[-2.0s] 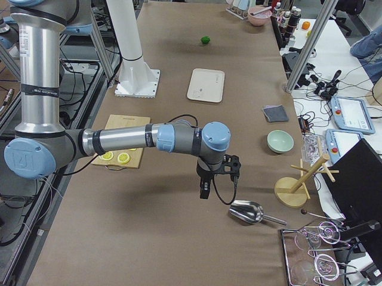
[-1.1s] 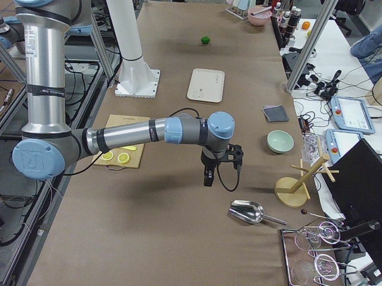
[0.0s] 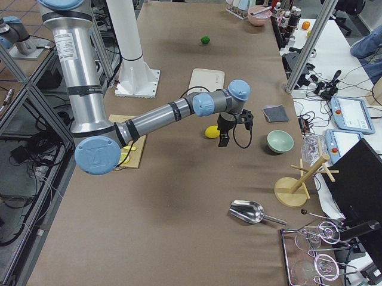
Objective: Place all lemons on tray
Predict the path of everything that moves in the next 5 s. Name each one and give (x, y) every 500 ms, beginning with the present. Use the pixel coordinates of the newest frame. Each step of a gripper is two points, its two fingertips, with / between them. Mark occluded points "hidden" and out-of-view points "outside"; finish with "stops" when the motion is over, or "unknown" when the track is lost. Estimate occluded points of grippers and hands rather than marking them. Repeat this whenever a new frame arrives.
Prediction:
yellow lemon: (212, 132) (212, 132) (212, 132) (212, 132) (212, 132) (212, 131) (213, 126) (215, 121) (215, 114) (214, 104) (213, 95)
green lemon: (205, 40) (205, 40) (205, 40) (205, 40) (205, 40) (205, 40) (205, 40) (205, 40) (207, 40) (211, 40) (215, 40)
right gripper: (222, 147)/(224, 142) (221, 142)/(221, 136) (220, 138)/(218, 130) (219, 134)/(215, 123) (218, 136)/(214, 126) (218, 137)/(213, 127) (218, 132)/(214, 122) (219, 126)/(215, 117) (218, 119)/(215, 110) (217, 109)/(214, 101) (215, 99)/(213, 92)
left gripper: outside outside outside (213, 16)/(214, 13) (210, 29)/(210, 25) (207, 40)/(208, 36) (206, 41)/(207, 37) (206, 42)/(207, 38) (207, 43)/(208, 39) (211, 42)/(212, 38) (216, 42)/(216, 38)

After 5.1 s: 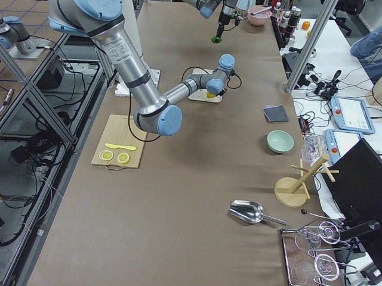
green lemon: (216, 40) (214, 51) (212, 62) (211, 71) (211, 74) stops
right gripper: (215, 97)/(213, 90) (223, 106)/(220, 99) (231, 114)/(228, 109) (234, 124)/(231, 120) (225, 138)/(223, 133) (216, 152)/(215, 147) (212, 167)/(212, 163) (209, 184)/(210, 179) (207, 198)/(208, 193) (207, 205)/(208, 200) (207, 205)/(208, 200)
left gripper: (217, 42)/(217, 38) (215, 53)/(215, 49) (213, 65)/(214, 60) (212, 73)/(213, 68) (213, 72)/(213, 68) (213, 72)/(214, 67) outside outside outside outside outside

